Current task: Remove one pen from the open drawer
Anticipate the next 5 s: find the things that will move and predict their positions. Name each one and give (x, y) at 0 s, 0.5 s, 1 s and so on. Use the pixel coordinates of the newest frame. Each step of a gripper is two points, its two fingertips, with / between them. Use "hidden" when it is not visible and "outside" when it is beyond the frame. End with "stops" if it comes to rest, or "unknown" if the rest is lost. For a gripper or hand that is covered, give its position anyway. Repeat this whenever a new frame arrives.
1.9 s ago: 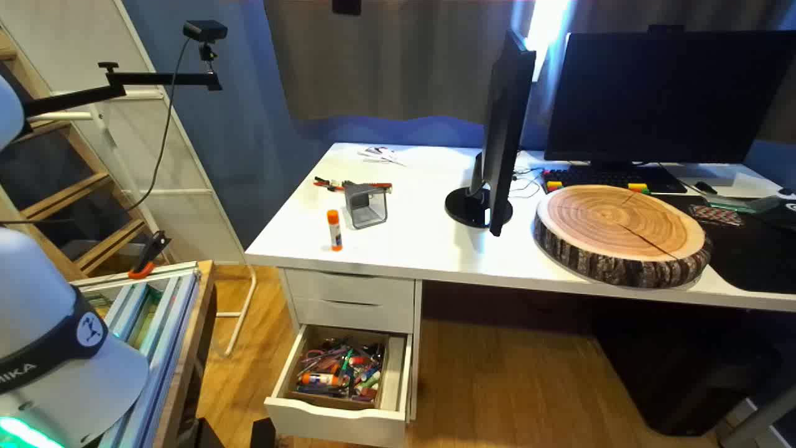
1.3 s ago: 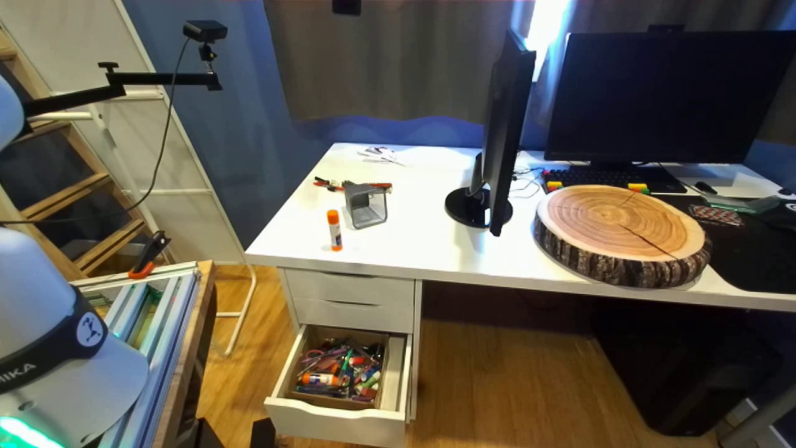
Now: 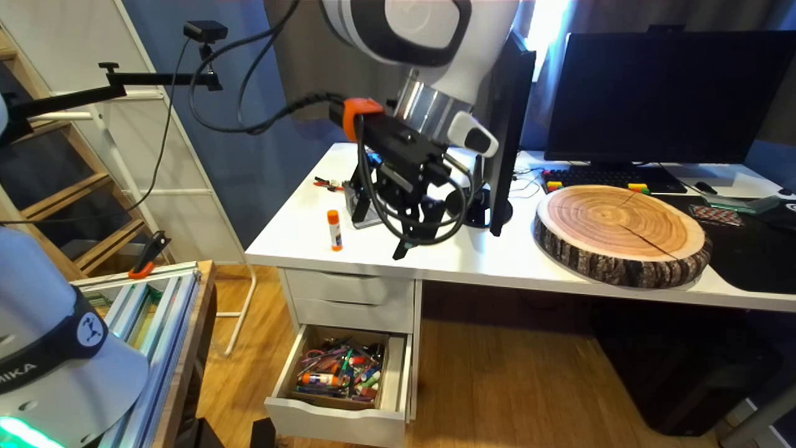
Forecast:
gripper: (399, 256)/(361, 223) (378, 293)/(347, 258) (382, 292)/(350, 256) (350, 320)/(321, 283) (339, 336)/(311, 306) (334, 345)/(306, 322) (336, 346)/(308, 323) (343, 346)/(313, 327) (335, 352)/(305, 337) (334, 357)/(303, 345) (342, 364)/(310, 353)

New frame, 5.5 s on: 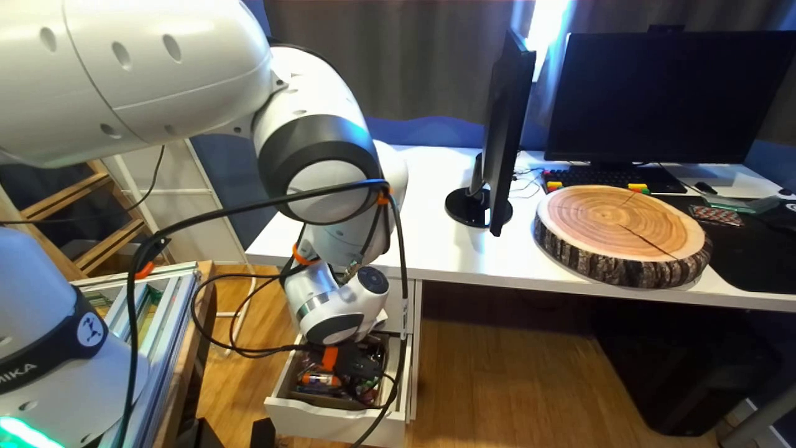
gripper: (348, 363)/(316, 353) (350, 370)/(321, 361) (344, 374)/(331, 370) (340, 373)/(338, 372) (348, 375)/(330, 370) (346, 374)/(334, 371) (341, 372)/(340, 372) (348, 370)/(342, 369) (362, 363)/(339, 359) (370, 359)/(338, 356) (366, 370)/(334, 365)

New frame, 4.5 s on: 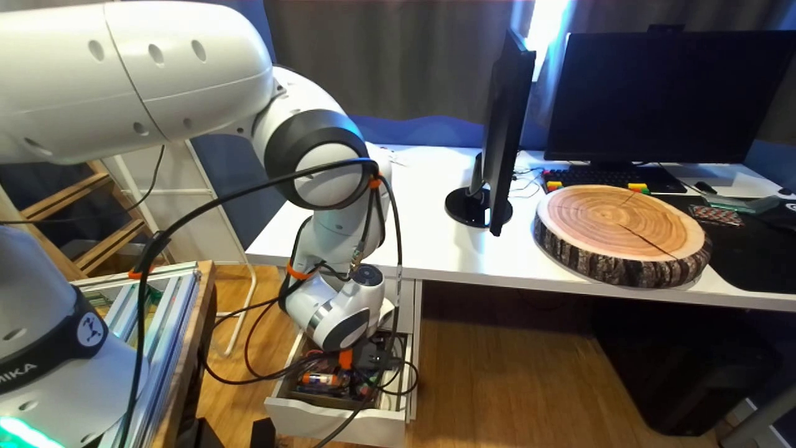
gripper: (369, 359)/(338, 356) (366, 369)/(334, 365) (365, 375)/(333, 370) (358, 377)/(329, 372) (351, 378)/(323, 374) (346, 378)/(334, 376) (344, 378)/(338, 377) (347, 387)/(341, 386) (355, 385)/(349, 385) (349, 373)/(342, 373) (340, 381)/(333, 381)

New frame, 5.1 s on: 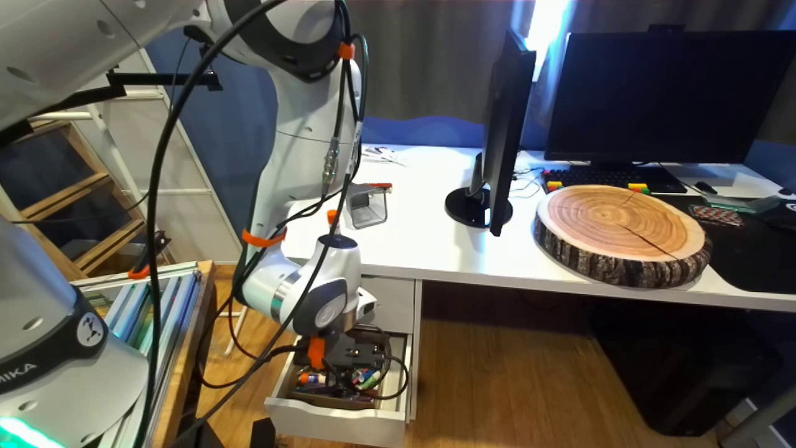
green marker pen: hidden hidden hidden (369, 319) (387, 287) (389, 252) hidden hidden hidden (403, 250) (403, 250)
gripper: (336, 380)/(329, 380) (332, 377)/(325, 377) (360, 373)/(352, 373) (365, 345)/(357, 345) (384, 313)/(377, 314) (390, 277)/(382, 278) (373, 247)/(366, 247) (395, 238)/(388, 238) (397, 260)/(390, 260) (403, 254)/(378, 252) (404, 240)/(367, 239)

